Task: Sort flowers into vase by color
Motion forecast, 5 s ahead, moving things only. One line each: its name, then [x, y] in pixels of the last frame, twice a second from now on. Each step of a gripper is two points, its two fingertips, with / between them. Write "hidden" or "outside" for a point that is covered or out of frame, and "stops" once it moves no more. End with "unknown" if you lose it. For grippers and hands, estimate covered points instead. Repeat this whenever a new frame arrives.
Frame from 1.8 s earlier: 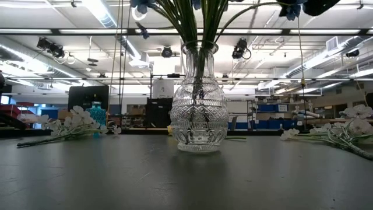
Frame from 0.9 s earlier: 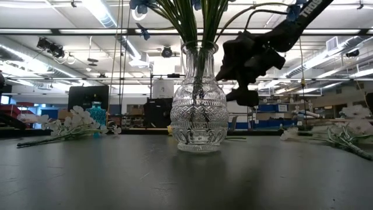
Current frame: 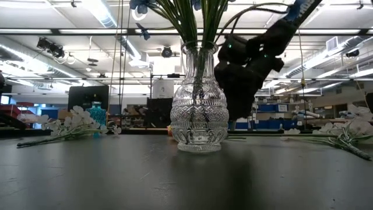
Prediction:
red rose: [238, 135] [234, 135] [222, 126] [213, 98] [207, 64] [203, 37] [202, 27] [201, 23] stops
white blossom branch: [340, 131] [340, 131] [332, 130] [318, 130] [312, 130] stops
robot's right gripper: [218, 119]/[220, 126] [212, 139]/[213, 144] [211, 140]/[211, 140] [191, 80]/[191, 81] [200, 60]/[201, 60] outside outside outside outside outside outside

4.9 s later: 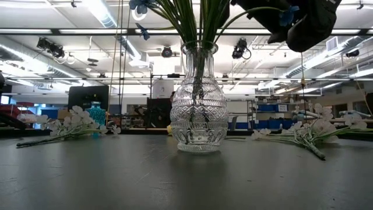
clear patterned glass vase: [199, 101] [199, 101] [199, 101] [199, 101] [199, 101] [199, 101] [200, 101] [203, 101] [209, 101] stops
blue flower bunch: [199, 32] [198, 32] [198, 32] [198, 32] [198, 32] [198, 32] [199, 31] [202, 31] [207, 32] stops
red rose: [201, 22] [200, 22] [201, 22] [202, 22] [202, 23] [202, 24] [204, 25] [206, 25] [211, 26] stops

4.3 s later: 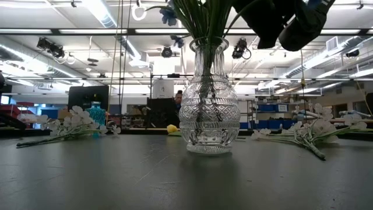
red rose: [211, 26] [211, 26] [211, 26] [211, 26] [211, 26] [211, 26] [211, 26] [211, 26] [212, 27] [212, 29] [211, 33]

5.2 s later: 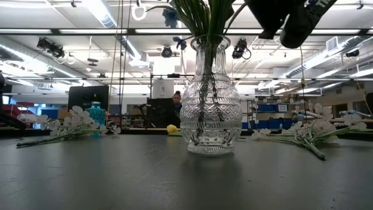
yellow tulip: hidden hidden hidden hidden hidden hidden hidden hidden [366, 121] [335, 87] [262, 59]
robot's right gripper: outside outside/[198, 15] [193, 37]/[194, 50] [249, 87]/[256, 90] [316, 81]/[329, 83] [344, 94]/outside outside outside outside [326, 92]/[327, 92] [259, 56]/[260, 56]

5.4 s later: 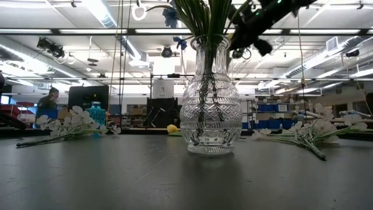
yellow tulip: [213, 57] [193, 52] [176, 46] [166, 41] [159, 39] [154, 37] [151, 36] [149, 36] [137, 38] [112, 41] [105, 49]
robot's left gripper: outside outside outside outside [132, 16]/[136, 7] [144, 41]/[148, 32] [158, 43]/[161, 36] [157, 42]/[158, 41] [137, 40]/[137, 39] [111, 44]/[111, 44] [106, 49]/[107, 49]
robot's right gripper: [225, 49]/[226, 49] [191, 41]/[192, 41] [174, 29]/[174, 30] [164, 20]/[164, 21] [157, 14]/[157, 14] [156, 11]/[156, 12] [156, 11]/[157, 12] [157, 13]/[157, 14] [171, 12]/[174, 22] [175, 4]/[177, 15] [174, 4]/[176, 15]

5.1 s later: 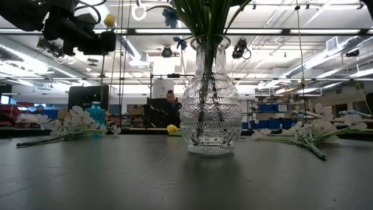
yellow tulip: [104, 51] [103, 43] [101, 47] [100, 55] [98, 65] [96, 75] [97, 80] stops
robot's left gripper: [106, 52]/[107, 52] [104, 46]/[105, 46] [102, 54]/[103, 54] [107, 46]/[108, 46] [102, 60]/[102, 60] [94, 77]/[99, 77] [92, 81]/[106, 79] [93, 71]/[107, 67] [100, 56]/[112, 51] [108, 60]/[119, 55] [108, 61]/[119, 56]
robot's right gripper: [174, 4]/[176, 15] [176, 7]/[178, 17] [176, 5]/[178, 16] [175, 3]/[177, 15] [175, 4]/[177, 16] [180, 15]/[182, 28] [207, 63]/[212, 71] [207, 100]/[213, 106] [195, 128]/[201, 132] [193, 134]/[199, 135] [203, 143]/[205, 143]

